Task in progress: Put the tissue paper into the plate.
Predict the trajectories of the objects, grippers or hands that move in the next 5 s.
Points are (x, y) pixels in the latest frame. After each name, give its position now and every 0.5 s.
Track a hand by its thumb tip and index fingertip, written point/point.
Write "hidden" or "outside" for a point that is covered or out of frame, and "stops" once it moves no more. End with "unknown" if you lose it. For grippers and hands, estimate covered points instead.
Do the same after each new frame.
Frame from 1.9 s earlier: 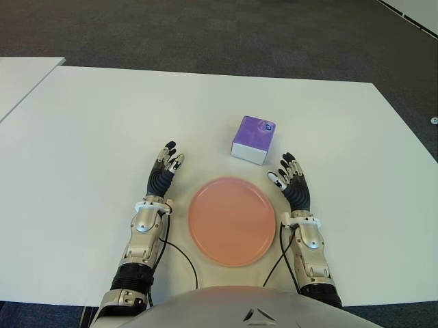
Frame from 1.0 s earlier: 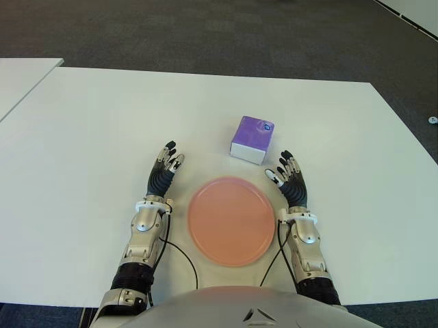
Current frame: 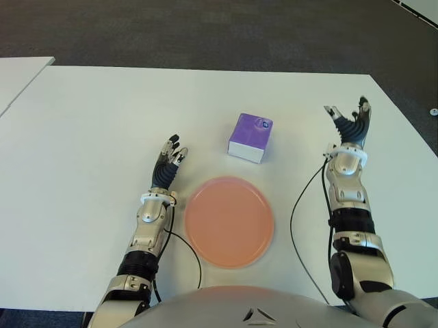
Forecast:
hand on the right: (325, 107)/(362, 98) (292, 95)/(323, 80) (259, 84)/(283, 62) (228, 109)/(240, 79) (223, 136)/(230, 108) (226, 140)/(232, 112) (230, 137)/(235, 110) (233, 134)/(239, 107) (236, 135)/(242, 107) (240, 140)/(243, 111) (245, 144)/(246, 115)

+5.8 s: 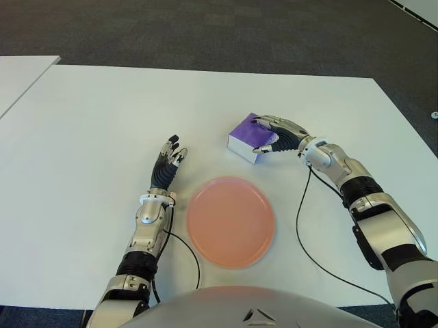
purple tissue pack: (252, 138) (251, 138) (250, 138) (249, 138) (246, 137) (245, 144) (254, 156) (264, 166) (271, 172) (276, 175) (277, 177)
hand on the right: (253, 151)/(251, 121) (252, 155)/(248, 125) (250, 156)/(247, 126) (249, 156)/(245, 126) (247, 156)/(243, 127) (249, 166)/(242, 134) (264, 183)/(250, 148) (281, 194)/(260, 159) (292, 202)/(270, 165) (296, 206)/(274, 169) (298, 209)/(275, 172)

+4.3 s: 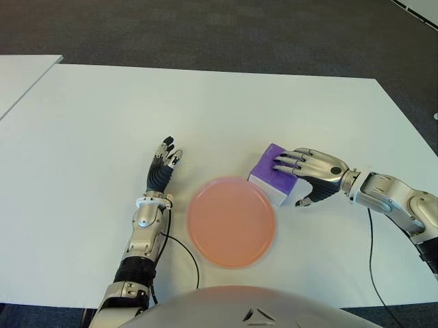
purple tissue pack: (274, 174) (277, 177) (278, 178) (280, 178) (281, 179) (282, 179) (282, 179) (284, 180) (293, 185) stops
hand on the right: (296, 205)/(273, 167) (298, 208)/(275, 172) (298, 209)/(275, 172) (302, 206)/(278, 169) (296, 180)/(276, 139) (289, 161)/(273, 116) (286, 165)/(265, 122) (289, 172)/(267, 136) (302, 168)/(277, 131) (305, 156)/(282, 118) (307, 152)/(285, 114)

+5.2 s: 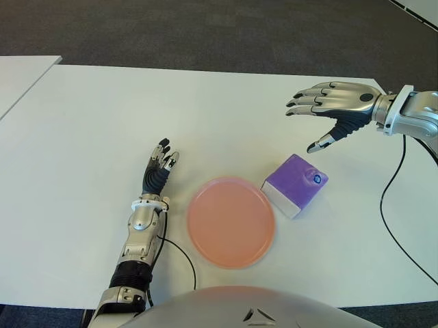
hand on the right: (307, 151)/(286, 113) (312, 156)/(291, 117) (316, 162)/(295, 122) (322, 178)/(300, 138) (327, 196)/(306, 157) (327, 198)/(306, 159) (324, 196)/(305, 156) (322, 194)/(304, 154) (317, 195)/(296, 153) (312, 200)/(286, 158) (311, 209)/(281, 168)

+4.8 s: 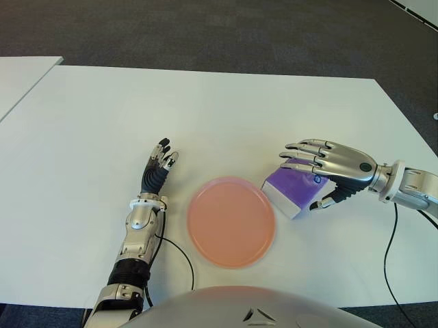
hand on the right: (310, 208)/(280, 166) (313, 212)/(282, 170) (311, 210)/(283, 170) (310, 205)/(286, 166) (306, 200)/(285, 162) (302, 197)/(281, 159) (301, 197)/(279, 160) (301, 199)/(280, 162) (303, 200)/(281, 162) (307, 200)/(284, 161) (309, 200)/(285, 161)

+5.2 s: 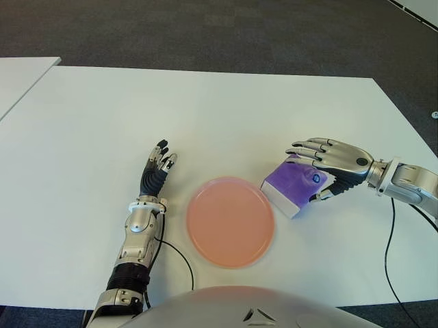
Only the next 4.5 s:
hand on the right: (309, 200)/(285, 161) (309, 202)/(285, 162) (305, 204)/(280, 166) (300, 206)/(275, 169) (299, 207)/(274, 168) (302, 209)/(276, 168) (307, 212)/(279, 169) (311, 197)/(289, 154) (315, 182)/(298, 139) (318, 185)/(303, 143)

